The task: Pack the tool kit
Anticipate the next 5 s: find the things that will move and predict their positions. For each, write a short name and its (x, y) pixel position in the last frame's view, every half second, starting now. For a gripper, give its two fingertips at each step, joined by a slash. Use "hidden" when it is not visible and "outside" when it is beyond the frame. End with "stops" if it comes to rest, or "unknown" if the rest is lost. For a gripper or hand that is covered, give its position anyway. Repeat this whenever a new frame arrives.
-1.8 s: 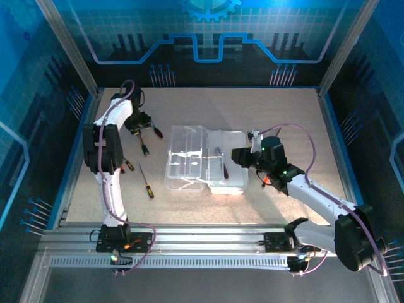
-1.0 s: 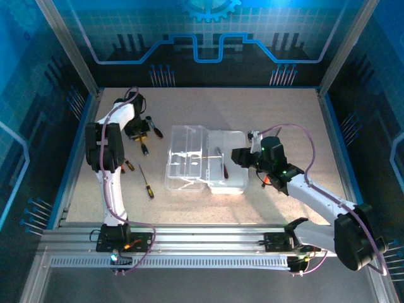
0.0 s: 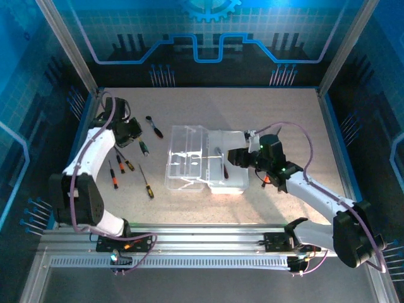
ratchet wrench with green and black handle: (140, 143) (165, 141) (187, 140) (198, 142) (209, 144) (219, 150) (230, 157) (233, 160) stops
robot's left gripper: (136, 134)/(137, 133) (169, 131)/(170, 131) (184, 134)/(185, 133) (185, 135)/(186, 135) (166, 134)/(185, 127) (148, 165)/(165, 155) (147, 165)/(163, 152) (148, 168)/(163, 154) (146, 167)/(160, 153) (145, 169)/(159, 154) (141, 165)/(155, 150)
robot's right gripper: (228, 152)/(235, 151) (196, 154)/(205, 149) (184, 155)/(192, 151) (188, 151)/(191, 150) (203, 154)/(205, 153) (240, 161)/(242, 161) (236, 167)/(238, 167) (231, 164)/(233, 164) (230, 165)/(232, 165) (227, 164)/(232, 164) (231, 149)/(237, 149)

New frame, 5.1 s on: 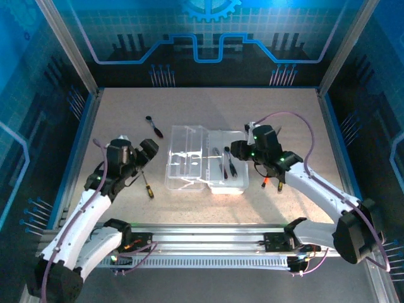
ratchet wrench with black and red handle: (155, 128) (155, 128) (155, 128) (155, 128) (153, 131) (152, 135) (151, 138) (148, 145) (154, 141) (177, 140) (198, 146)
robot's left gripper: (140, 160)/(154, 145) (142, 132)/(151, 125) (142, 119)/(151, 114) (145, 118)/(154, 114) (148, 124)/(155, 121) (149, 123)/(151, 122) (147, 133)/(149, 132) (144, 138)/(145, 138) (147, 130)/(148, 129) (175, 128)/(176, 128) (199, 137)/(201, 136)
robot's right gripper: (233, 146)/(239, 146) (239, 152)/(245, 152) (245, 150)/(251, 150) (245, 149)/(252, 150) (244, 150)/(251, 150) (244, 149)/(251, 149) (244, 148)/(251, 149) (243, 149)/(250, 149) (238, 152)/(244, 152) (222, 152)/(230, 149) (204, 150)/(213, 146)

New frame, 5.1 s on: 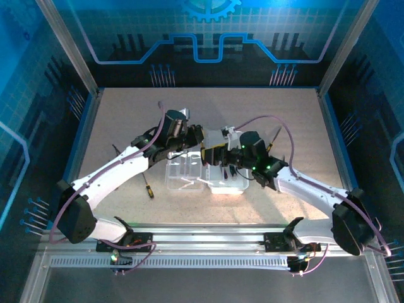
ratchet wrench with black and red handle: (202, 148) (206, 147) (210, 147) (214, 148) (223, 152) (231, 156) (236, 158) (237, 158) (239, 159) stops
robot's left gripper: (200, 135)/(202, 135) (202, 135)/(204, 134) (200, 135)/(207, 133) (179, 132)/(194, 127) (154, 158)/(171, 151) (149, 161)/(166, 153) (145, 163)/(163, 154) (142, 165)/(160, 156) (142, 165)/(161, 156) (137, 173)/(156, 163) (141, 181)/(157, 168)
robot's right gripper: (203, 152)/(212, 149) (205, 152)/(209, 151) (207, 151)/(208, 151) (221, 153)/(222, 153) (241, 160)/(243, 160) (237, 160)/(238, 160) (238, 162)/(239, 162) (236, 161)/(240, 162) (238, 149)/(244, 150) (261, 155)/(271, 156) (279, 166)/(287, 169)

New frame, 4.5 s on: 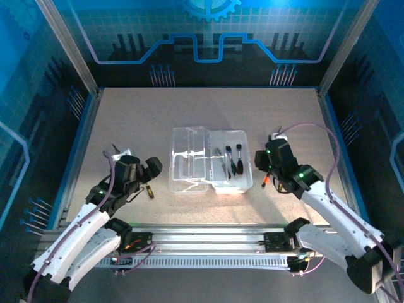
file with yellow and black handle: (282, 175) (282, 175) (282, 175) (282, 174) (276, 164) (250, 153) (223, 148) (212, 152) (203, 155) stops
robot's left gripper: (137, 173)/(156, 162) (141, 181)/(157, 168) (151, 180)/(165, 167) (151, 177)/(166, 165) (149, 179)/(164, 166) (149, 185)/(164, 172) (147, 192)/(162, 177) (147, 188)/(162, 173) (148, 187)/(163, 172) (145, 182)/(159, 168) (144, 175)/(160, 163)
robot's right gripper: (260, 154)/(270, 155) (279, 166)/(287, 169) (278, 177)/(287, 181) (279, 183)/(281, 184) (278, 171)/(280, 172) (253, 162)/(254, 162) (217, 159)/(218, 159) (207, 162)/(209, 162) (206, 161)/(210, 162) (222, 154)/(229, 155) (258, 160)/(269, 163)

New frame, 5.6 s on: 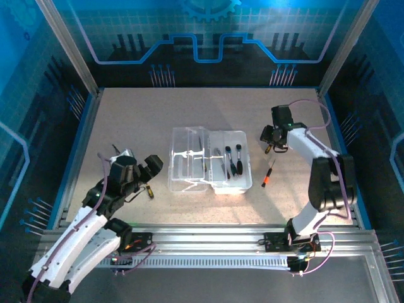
file with yellow and black handle: (273, 141) (273, 141) (273, 140) (263, 137) (252, 134) (226, 145) (218, 147) (208, 153) (206, 154) stops
robot's left gripper: (142, 173)/(158, 161) (140, 176)/(157, 164) (141, 176)/(159, 164) (140, 177)/(158, 166) (141, 182)/(158, 171) (143, 182)/(159, 169) (146, 182)/(161, 167) (146, 175)/(161, 161) (147, 174)/(162, 159) (147, 171)/(162, 156) (137, 164)/(152, 152)
robot's right gripper: (266, 137)/(276, 141) (266, 140)/(274, 143) (266, 145)/(271, 148) (267, 146)/(269, 147) (251, 143)/(253, 144) (227, 156)/(228, 156) (219, 158)/(220, 158) (208, 162)/(210, 162) (206, 162)/(210, 163) (206, 158)/(211, 158) (209, 156)/(214, 156)

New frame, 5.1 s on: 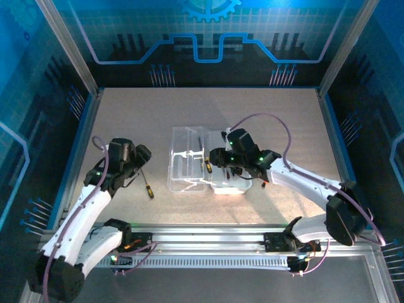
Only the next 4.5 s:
file with yellow and black handle: hidden (124, 158) (124, 158) (128, 157) (130, 147) (167, 140) (200, 154) (208, 156) (211, 153) (214, 151)
robot's left gripper: (133, 163)/(145, 152) (124, 162)/(132, 155) (125, 163)/(132, 158) (128, 163)/(133, 159) (131, 156)/(133, 154) (163, 143)/(164, 142) (204, 167)/(206, 167) (207, 166)/(208, 167) (205, 164)/(216, 165) (164, 153)/(180, 150)
robot's right gripper: (211, 156)/(216, 156) (221, 159)/(226, 160) (228, 157)/(233, 157) (231, 155)/(235, 156) (232, 155)/(236, 156) (230, 150)/(235, 151) (205, 146)/(210, 147) (208, 146)/(213, 147) (214, 141)/(214, 141) (214, 139)/(215, 139)

